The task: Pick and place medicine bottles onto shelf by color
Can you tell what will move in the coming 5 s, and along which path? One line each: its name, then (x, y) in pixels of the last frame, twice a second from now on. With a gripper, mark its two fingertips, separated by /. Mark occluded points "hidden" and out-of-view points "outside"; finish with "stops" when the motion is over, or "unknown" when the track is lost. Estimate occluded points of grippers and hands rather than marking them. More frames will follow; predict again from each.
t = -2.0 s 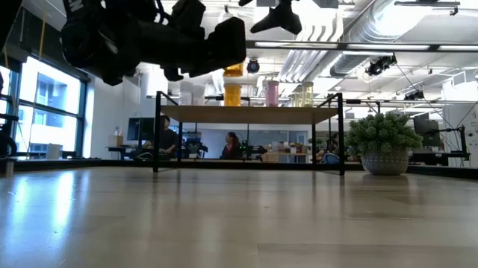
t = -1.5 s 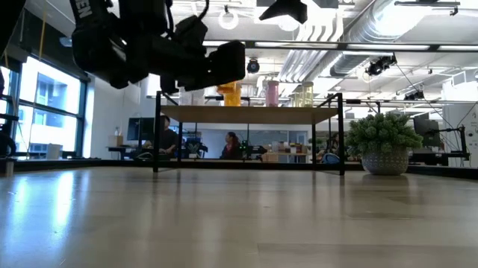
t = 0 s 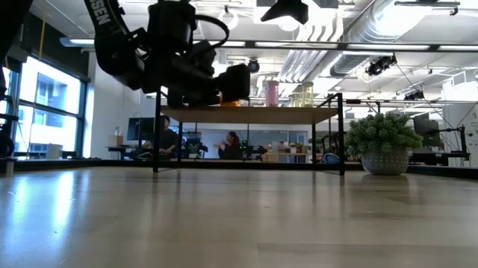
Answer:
robot's left gripper: (222, 101)/(237, 99) (220, 100)/(239, 97) (218, 99)/(237, 96) (217, 96)/(237, 94) (223, 94)/(242, 91) (227, 97)/(246, 94) (225, 87)/(244, 87) (215, 49)/(230, 46) (207, 73)/(214, 59) (214, 54)/(211, 36) (206, 56)/(207, 38)
robot's right gripper: outside/(261, 20) outside/(261, 18) outside/(261, 18) outside/(261, 18) outside/(261, 16) outside/(261, 16) outside/(261, 17) (247, 2)/(256, 23) (252, 16)/(260, 29) (252, 9)/(261, 19) (240, 61)/(248, 66)

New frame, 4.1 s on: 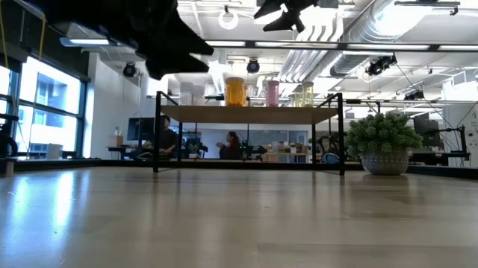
robot's left gripper: (210, 70)/(213, 55) (211, 55)/(208, 36) (206, 59)/(207, 43) (204, 67)/(205, 53) stops
robot's right gripper: (254, 17)/(262, 29) (249, 15)/(258, 24) (238, 68)/(245, 72) (227, 82)/(233, 86) (226, 85)/(232, 88) (231, 89)/(238, 90) (238, 79)/(244, 81) (247, 81)/(254, 83) (248, 93)/(255, 94) (251, 89)/(257, 89) (259, 70)/(264, 72)

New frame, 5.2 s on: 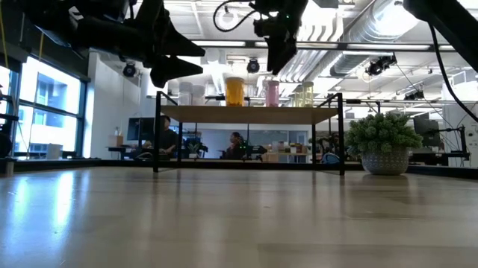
robot's right gripper: (267, 70)/(272, 74) (278, 75)/(284, 77) (279, 91)/(285, 88) (279, 100)/(286, 97) (277, 99)/(283, 97) (279, 90)/(286, 87) (289, 87)/(293, 85) (289, 86)/(293, 85) (286, 88)/(291, 86) (290, 89)/(295, 86) (294, 89)/(299, 85)

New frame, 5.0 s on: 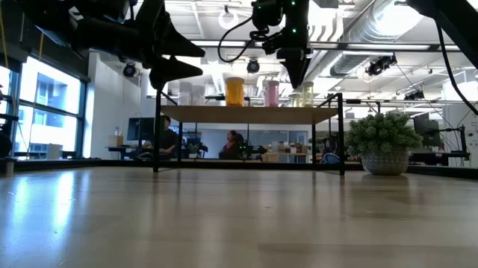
robot's left gripper: (203, 72)/(205, 55) (203, 72)/(205, 55) (203, 72)/(205, 55) (203, 72)/(205, 55) (203, 72)/(205, 55) (203, 72)/(205, 55) (186, 49)/(192, 37) (177, 49)/(189, 46) (191, 69)/(204, 67) (198, 72)/(211, 71) (198, 82)/(212, 83)
robot's right gripper: (294, 89)/(299, 85) (288, 88)/(293, 86) (288, 89)/(293, 85) (292, 97)/(297, 92) (295, 97)/(299, 91) (292, 95)/(296, 90) (284, 62)/(289, 59) (283, 37)/(291, 36) stops

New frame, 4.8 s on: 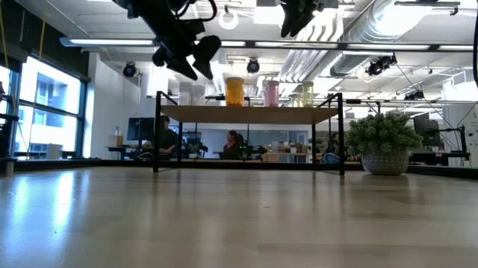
robot's left gripper: (198, 79)/(211, 78) (196, 85)/(209, 86) (189, 88)/(203, 90) (190, 88)/(204, 89) (196, 86)/(209, 86) (200, 84)/(213, 83) (202, 85)/(215, 83) (201, 85)/(214, 83) (199, 85)/(212, 84) stops

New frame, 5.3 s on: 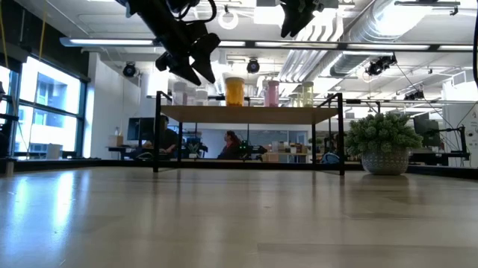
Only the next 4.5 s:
robot's left gripper: (201, 84)/(213, 82) (191, 57)/(203, 57) (155, 50)/(168, 52) (144, 68)/(158, 72) (152, 80)/(166, 83) (156, 82)/(171, 83) (160, 90)/(176, 91) (163, 84)/(178, 84) (182, 58)/(196, 56) (197, 50)/(209, 46)

